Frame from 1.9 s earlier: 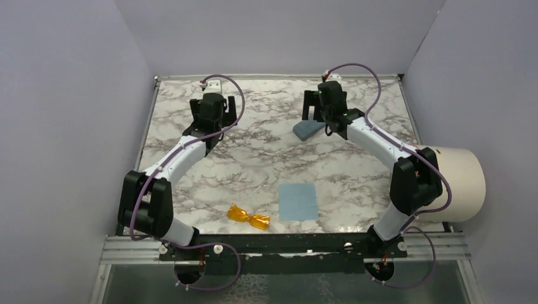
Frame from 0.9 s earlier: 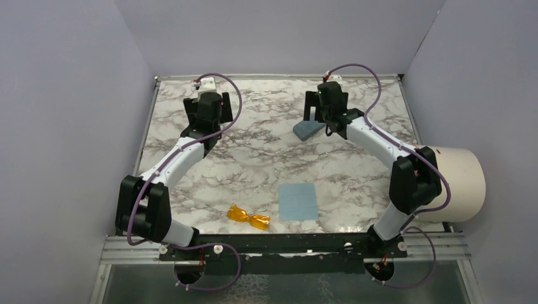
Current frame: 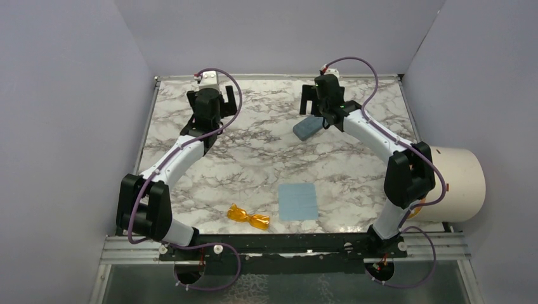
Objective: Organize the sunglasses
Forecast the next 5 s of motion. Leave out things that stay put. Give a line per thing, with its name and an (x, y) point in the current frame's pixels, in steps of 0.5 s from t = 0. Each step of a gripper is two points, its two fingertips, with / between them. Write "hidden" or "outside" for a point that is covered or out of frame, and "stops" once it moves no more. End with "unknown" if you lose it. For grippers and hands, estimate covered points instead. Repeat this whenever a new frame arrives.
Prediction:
grey-blue glasses case with green lining: (308, 128) (308, 128) (308, 128) (308, 128) (308, 128) (308, 128) (307, 126) (308, 127) (299, 136) (293, 143) (290, 145)
robot's left gripper: (206, 103)/(230, 100) (211, 106)/(234, 104) (213, 115)/(236, 111) stops
robot's right gripper: (304, 107)/(328, 108) (304, 111)/(327, 112) (295, 120)/(317, 125) (301, 127)/(322, 136) (303, 119)/(322, 130) (299, 122)/(317, 133) (298, 123)/(316, 132) (302, 125)/(317, 129) (292, 137)/(308, 135) (283, 147)/(298, 144) (279, 147)/(299, 142)

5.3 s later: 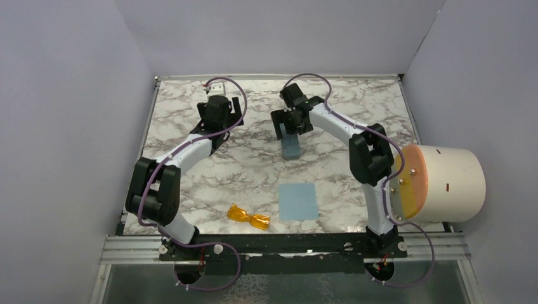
grey-blue glasses case with green lining: (290, 145) (290, 145) (290, 145) (290, 145) (290, 145) (290, 145) (290, 145) (290, 145) (291, 145) (290, 142) (283, 119)
robot's right gripper: (278, 139)/(299, 134) (279, 135)/(301, 129) (276, 141)/(297, 134) (276, 142)/(297, 136) (277, 146)/(298, 141) (278, 145)/(299, 141) (279, 145)/(298, 141) (281, 145)/(297, 142) (281, 145)/(297, 142) (282, 146)/(297, 142) (273, 122)/(289, 118)

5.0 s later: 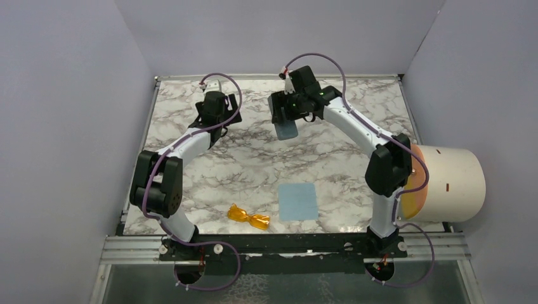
grey-blue glasses case with green lining: (283, 118) (268, 115) (277, 97) (274, 99) (273, 98) (272, 97) (271, 96) stops
robot's left gripper: (215, 117)/(236, 112) (232, 104)/(250, 102) (229, 94)/(241, 89) (237, 84)/(242, 84) (248, 84)/(250, 87) (255, 88)/(258, 93) (262, 86)/(263, 92) (268, 83)/(268, 90) stops
robot's right gripper: (273, 122)/(289, 117) (262, 121)/(271, 114) (271, 103)/(275, 97) (271, 105)/(270, 99) (270, 105)/(269, 99) (269, 103)/(269, 99) (267, 102)/(266, 97) stops

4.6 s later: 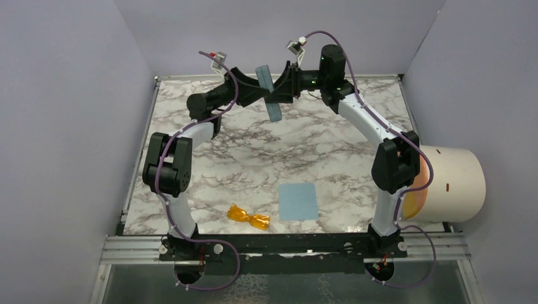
grey-blue glasses case with green lining: (269, 93) (269, 94) (271, 94) (273, 94) (275, 92) (280, 85) (278, 91) (281, 103) (274, 132) (271, 141) (270, 143)
robot's left gripper: (269, 84)/(269, 89) (269, 85)/(268, 89) (269, 84)/(267, 88) (270, 86)/(267, 90) (269, 88)/(266, 92) (256, 90)/(256, 90) (253, 90)/(252, 92) (246, 87)/(248, 90) stops
robot's right gripper: (265, 100)/(265, 95) (266, 101)/(265, 96) (272, 99)/(267, 96) (276, 98)/(270, 95) (278, 97)/(273, 95) (290, 90)/(283, 85) (286, 91)/(282, 85) (282, 104)/(287, 102) (272, 132)/(280, 130) (269, 142)/(277, 141) (268, 143)/(276, 142)

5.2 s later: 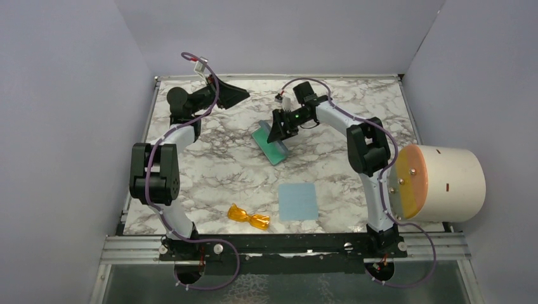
grey-blue glasses case with green lining: (270, 143) (270, 143) (270, 143) (270, 143) (269, 142) (266, 139) (263, 133) stops
robot's left gripper: (246, 90)/(248, 93) (246, 91)/(248, 93) (246, 91)/(248, 94) (245, 101)/(249, 101) (245, 106)/(251, 105) (243, 110)/(250, 109) (241, 112)/(249, 111) (238, 115)/(247, 113) (237, 115)/(246, 113) (236, 107)/(248, 107) (251, 128)/(265, 130)
robot's right gripper: (268, 142)/(276, 142) (266, 142)/(278, 141) (280, 130)/(289, 128) (290, 149)/(291, 149) (285, 158)/(285, 158) (281, 152)/(281, 152) (281, 139)/(281, 139) (281, 131)/(281, 131) (282, 130)/(282, 130) (288, 131)/(290, 131) (290, 141)/(302, 141)

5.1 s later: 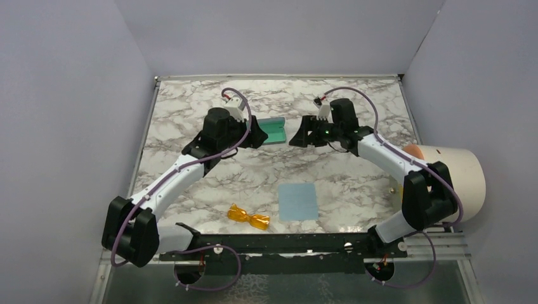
robot's left gripper: (252, 132)/(266, 135) (255, 160)/(269, 162) (263, 175)/(278, 179) (269, 183)/(283, 187) (275, 186)/(285, 190) (278, 186)/(286, 188) (281, 185)/(287, 187) (281, 186)/(285, 188) stops
robot's right gripper: (290, 143)/(303, 142) (299, 150)/(311, 151) (312, 168)/(323, 168) (314, 178)/(323, 179) (313, 180)/(321, 181) (312, 180)/(321, 181) (312, 181)/(321, 181) (312, 181)/(321, 181) (312, 183)/(318, 184) stops

